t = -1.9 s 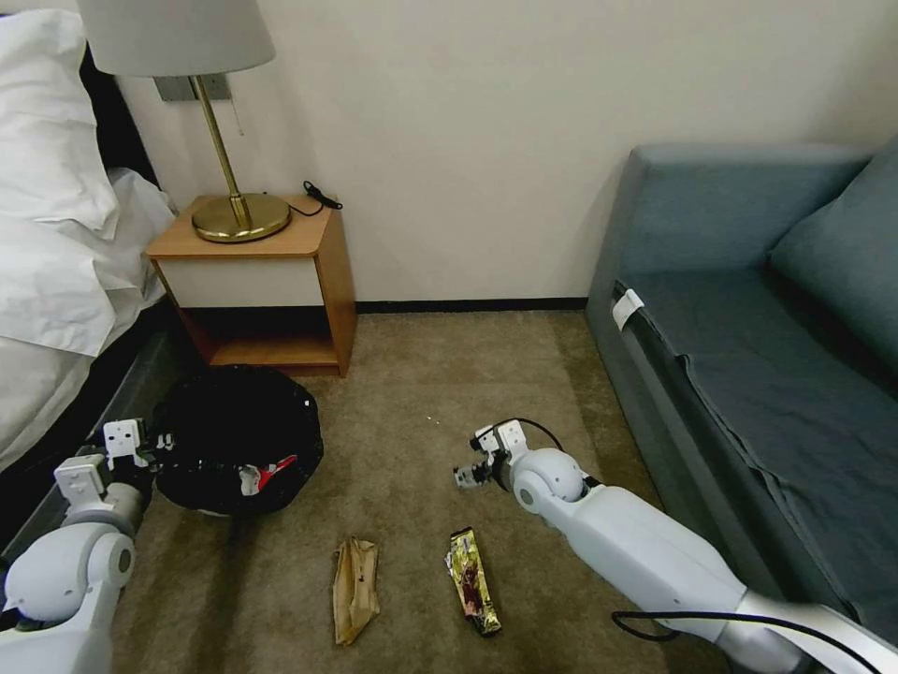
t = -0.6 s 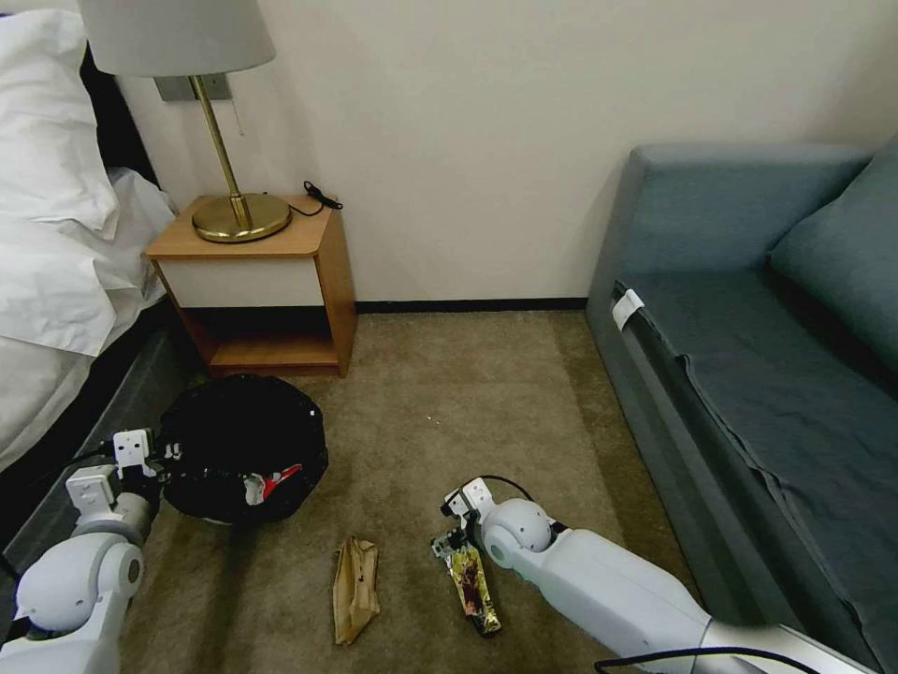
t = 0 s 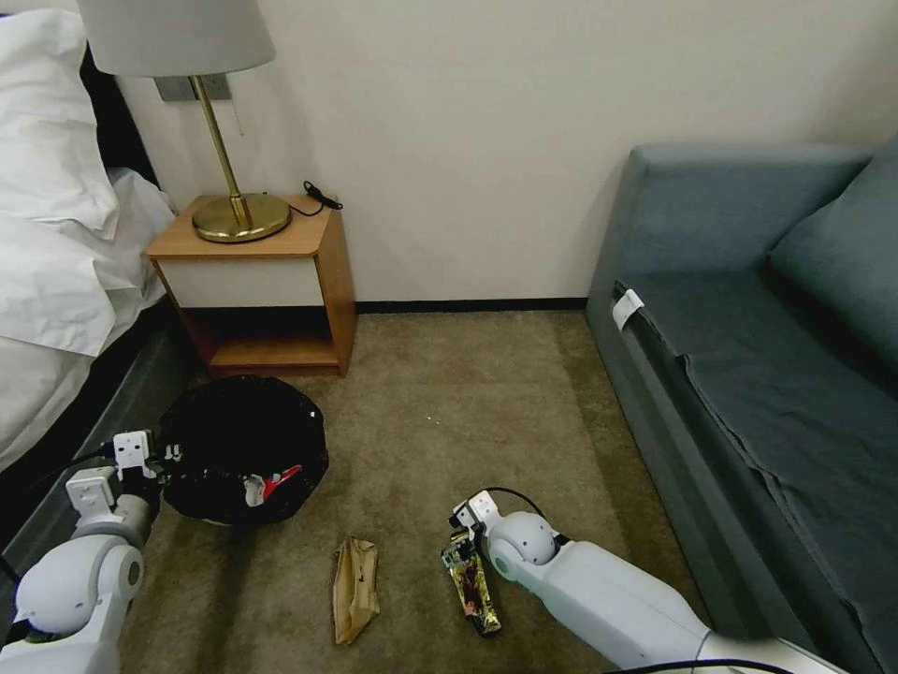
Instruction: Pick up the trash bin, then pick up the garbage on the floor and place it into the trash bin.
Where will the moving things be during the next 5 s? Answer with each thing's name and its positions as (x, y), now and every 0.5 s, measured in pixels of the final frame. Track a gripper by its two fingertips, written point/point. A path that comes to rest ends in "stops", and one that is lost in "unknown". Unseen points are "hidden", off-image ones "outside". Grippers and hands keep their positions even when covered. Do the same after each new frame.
trash bin with black liner: (243, 451) (246, 452) (246, 452) (246, 451) (247, 450) (247, 449) (248, 449) (252, 450) (260, 452) (272, 456) (280, 459)
yellow snack wrapper: (473, 581) (472, 582) (471, 584) (474, 574) (480, 566) (482, 561) (481, 555) (458, 477) (412, 422) (340, 415) (308, 434)
robot's left gripper: (175, 434)/(177, 433) (177, 436)/(179, 435) (177, 435)/(180, 435) (179, 433)/(181, 433) (178, 433)/(181, 432) (179, 434)/(182, 433) (179, 432)/(182, 432) (182, 432)/(185, 431) (192, 435)/(195, 434) (207, 436)/(210, 436) (217, 440)/(220, 440)
robot's right gripper: (483, 525)/(446, 553) (491, 532)/(453, 559) (494, 539)/(457, 565) (486, 543)/(459, 562) (479, 545)/(467, 554) (478, 546)/(477, 546) (472, 528)/(472, 528) (455, 466)/(455, 466) (412, 393)/(412, 393) (330, 380)/(330, 380) (285, 409)/(284, 409)

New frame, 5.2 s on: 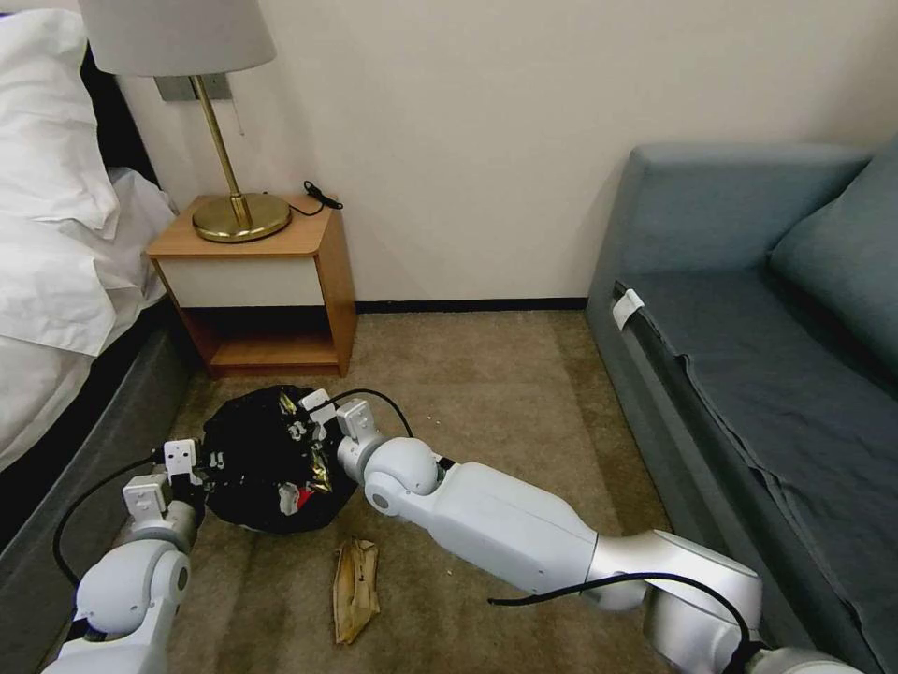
trash bin with black liner: (281, 459) (282, 462) (277, 460) (266, 455) (257, 451) (254, 446) (253, 443) (255, 441) (256, 440) stops
yellow snack wrapper: (307, 444) (295, 480) (295, 475) (287, 469) (280, 464) (276, 458) (276, 455) (278, 453) (280, 451) stops
robot's left gripper: (218, 441)/(220, 441) (218, 445)/(220, 445) (212, 443)/(214, 443) (198, 439)/(201, 438) (189, 434)/(192, 434) (185, 429)/(188, 429) (182, 427)/(185, 426) (184, 426)/(187, 425) (184, 423)/(187, 423) (187, 423)/(190, 422) (193, 424)/(196, 424)
robot's right gripper: (295, 413)/(287, 418) (315, 410)/(278, 431) (360, 374)/(312, 398) (422, 359)/(378, 378) (430, 435)/(388, 456) (402, 494)/(357, 518) (381, 536)/(336, 566) (370, 562)/(325, 599) (371, 580)/(329, 622) (379, 579)/(339, 622) (384, 580)/(345, 623)

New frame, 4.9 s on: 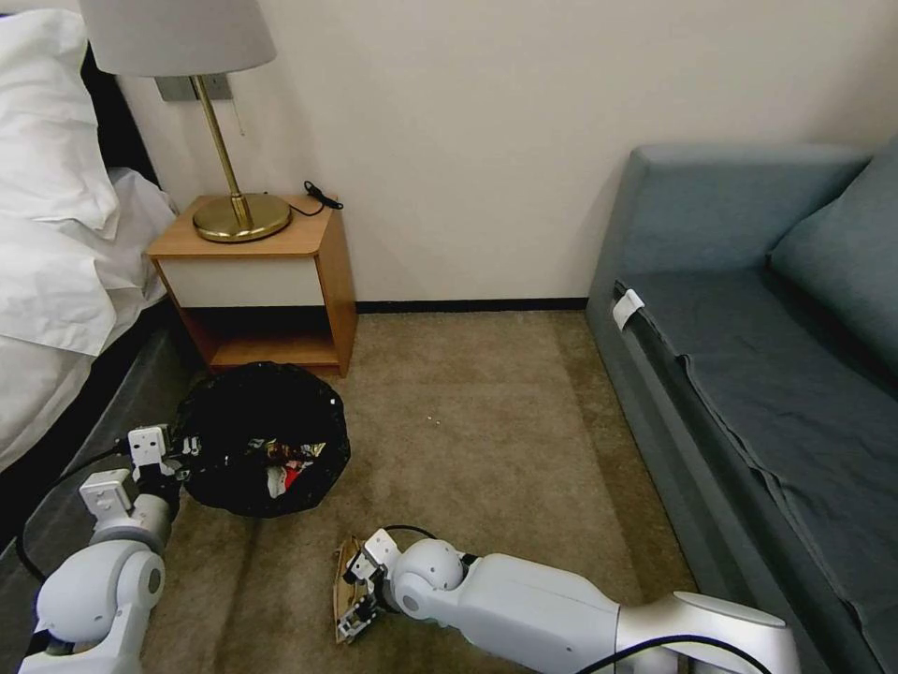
brown paper bag: (355, 590) (356, 587) (361, 582) (381, 560) (409, 527) (436, 488) (456, 430) (452, 347) (362, 324) (296, 359) (285, 403)
robot's right gripper: (381, 581)/(343, 624) (381, 584)/(351, 617) (372, 594)/(365, 601) (380, 582)/(379, 582) (403, 559)/(403, 559) (443, 503)/(443, 503) (475, 443)/(475, 443) (462, 369)/(462, 369) (368, 343)/(367, 343) (310, 377)/(310, 377) (302, 416)/(301, 418)

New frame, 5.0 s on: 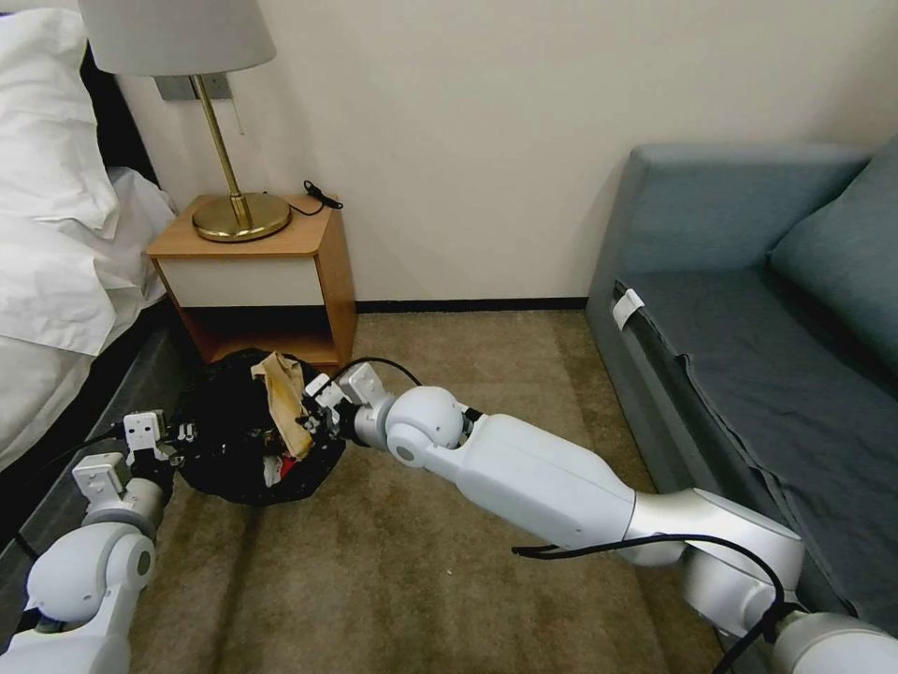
trash bin with black liner: (260, 428) (259, 429) (258, 429) (260, 427) (261, 448) (260, 461) stops
yellow snack wrapper: (282, 441) hidden hidden (288, 446) (289, 460) (290, 468) hidden hidden hidden hidden hidden
brown paper bag: (285, 403) (280, 430) (276, 435) (282, 428) (280, 449) (278, 461) (275, 461) (275, 461) (275, 461) hidden hidden
robot's left gripper: (189, 411)/(192, 410) (188, 409)/(191, 409) (188, 420)/(191, 419) (198, 427)/(200, 426) (204, 454)/(206, 452) (200, 467)/(212, 458) (154, 450)/(205, 432) (148, 424)/(213, 411) (234, 386)/(295, 391) (268, 391)/(326, 397) (267, 391)/(324, 397)
robot's right gripper: (302, 416)/(301, 418) (317, 413)/(293, 435) (333, 338)/(286, 371) (370, 323)/(323, 348) (374, 345)/(328, 371) (374, 352)/(328, 378) (387, 338)/(340, 360) (425, 331)/(379, 343) (519, 351)/(478, 343) (530, 380)/(491, 370) (529, 379)/(490, 369)

